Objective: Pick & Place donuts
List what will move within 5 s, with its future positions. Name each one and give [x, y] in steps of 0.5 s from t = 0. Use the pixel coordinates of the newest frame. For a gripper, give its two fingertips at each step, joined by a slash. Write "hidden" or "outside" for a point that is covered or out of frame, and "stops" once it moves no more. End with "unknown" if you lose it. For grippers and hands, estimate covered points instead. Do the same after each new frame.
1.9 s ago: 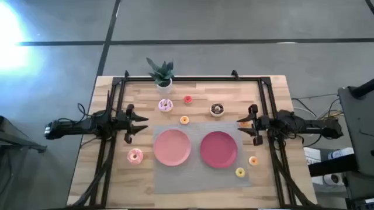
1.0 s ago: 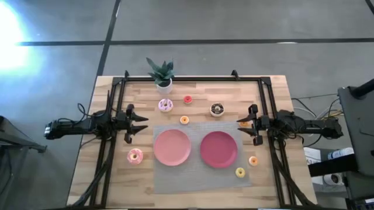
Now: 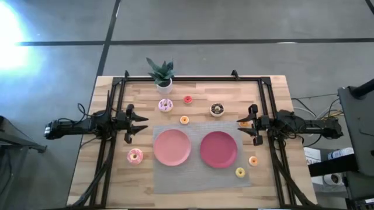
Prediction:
small red-iced donut: [244, 123] [244, 123] [244, 123] [244, 123] hidden hidden hidden hidden hidden [220, 136] [214, 141]
robot's right gripper: [237, 128]/[237, 122] [240, 122]/[238, 119] [243, 101]/[241, 103] [232, 113]/[232, 115] [244, 122]/[247, 122] [239, 125]/[247, 123] [237, 124]/[243, 121] [239, 124]/[243, 122] [236, 122]/[236, 122] [220, 132]/[220, 132] [213, 141]/[213, 141]

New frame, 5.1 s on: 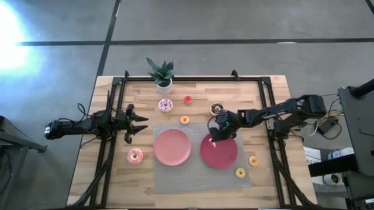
small red-iced donut: [213, 142] [213, 142] [226, 138] [231, 136] hidden hidden hidden [219, 142] [220, 139] stops
magenta plate: [219, 149] [220, 150] [226, 148] stops
robot's right gripper: [211, 141]/[211, 141] [212, 141]/[212, 141] [224, 137]/[224, 137] [227, 135]/[229, 134] [218, 138]/[218, 137] [217, 140]/[217, 140] [214, 143]/[215, 142] [217, 142]/[220, 141] [225, 132]/[229, 130] [237, 143]/[239, 139] [254, 165]/[256, 161]

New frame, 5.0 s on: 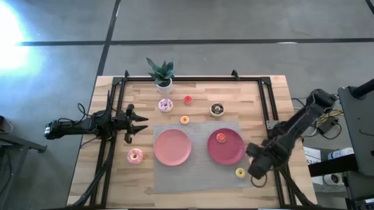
small white-iced donut: [253, 160] hidden hidden hidden [237, 152] [232, 144] [225, 132] [214, 119] [204, 106] [199, 100] [198, 101]
robot's left gripper: [149, 121]/[148, 126] [149, 121]/[148, 126] [149, 121]/[148, 126] [149, 121]/[148, 126] [149, 121]/[148, 126] [149, 121]/[148, 126] [133, 102]/[132, 106] [135, 98]/[132, 101] [162, 95]/[163, 97] [181, 101]/[178, 103] [190, 98]/[187, 99]
robot's right gripper: [254, 165]/[256, 161] [256, 168]/[257, 162] [252, 171]/[253, 164] [251, 168]/[252, 164] [240, 157]/[240, 157] [230, 143]/[230, 143] [226, 124]/[226, 124] [215, 106]/[215, 106] [203, 98]/[203, 98] [198, 103]/[198, 103] [200, 101]/[200, 101]

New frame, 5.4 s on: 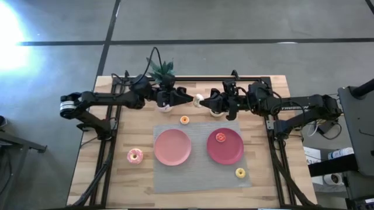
small white-iced donut: [198, 101] [198, 100] [198, 99] [201, 108] [207, 133] [215, 150] [216, 147] [217, 145] stops
robot's left gripper: [194, 97]/[190, 98] [198, 97]/[195, 98] [196, 99]/[195, 100] [201, 106]/[201, 106] [207, 139]/[207, 139] [217, 147]/[218, 147] [219, 148]/[219, 148] [216, 143]/[217, 145] [211, 136]/[214, 139] [199, 124]/[201, 128] [186, 124]/[188, 128]
robot's right gripper: [200, 102]/[200, 101] [200, 102]/[200, 102] [199, 99]/[199, 99] [215, 100]/[218, 98] [224, 98]/[229, 95] [232, 97]/[238, 95] [247, 95]/[252, 92] [252, 94]/[258, 90] [247, 119]/[251, 114] [242, 154]/[245, 150] [241, 174]/[246, 170]

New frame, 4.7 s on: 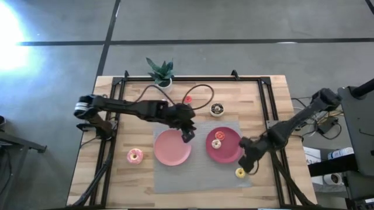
small yellow donut: [240, 173] hidden hidden hidden hidden hidden hidden hidden [230, 138] stops
robot's left gripper: [194, 123]/[196, 127] [183, 124]/[185, 127] [182, 124]/[184, 127] [182, 124]/[184, 127] [182, 124]/[184, 127] [183, 124]/[184, 127] [182, 127]/[184, 130] [175, 126]/[178, 129] [185, 124]/[187, 128] [185, 119]/[186, 123] [187, 120]/[188, 124]
robot's right gripper: [242, 166]/[246, 161] [240, 175]/[244, 171] [240, 174]/[244, 171] [239, 175]/[243, 172] [238, 172]/[239, 172] [232, 143]/[232, 143] [229, 139]/[232, 136] [223, 135]/[227, 130] [227, 128]/[232, 123] [238, 120]/[244, 117] [240, 122]/[245, 118]

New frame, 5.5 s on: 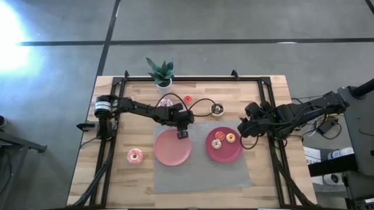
small orange donut: hidden hidden hidden [206, 124] [214, 121] [220, 123] [221, 123] [221, 124] hidden hidden hidden
robot's left gripper: [187, 119]/[187, 123] [185, 117]/[186, 121] [188, 117]/[188, 118] [207, 124]/[207, 124] [215, 122]/[215, 122] [219, 125]/[219, 125] [220, 124]/[220, 124] [220, 124]/[220, 124] [217, 119]/[219, 123] [207, 118]/[209, 123] [188, 116]/[191, 122]
robot's right gripper: [241, 118]/[246, 113] [241, 118]/[246, 114] [240, 117]/[245, 113] [224, 125]/[224, 118] [222, 126]/[222, 115] [222, 126]/[221, 116] [221, 128]/[220, 120] [221, 125]/[221, 124] [236, 143]/[236, 143] [235, 151]/[235, 151] [232, 152]/[233, 148]

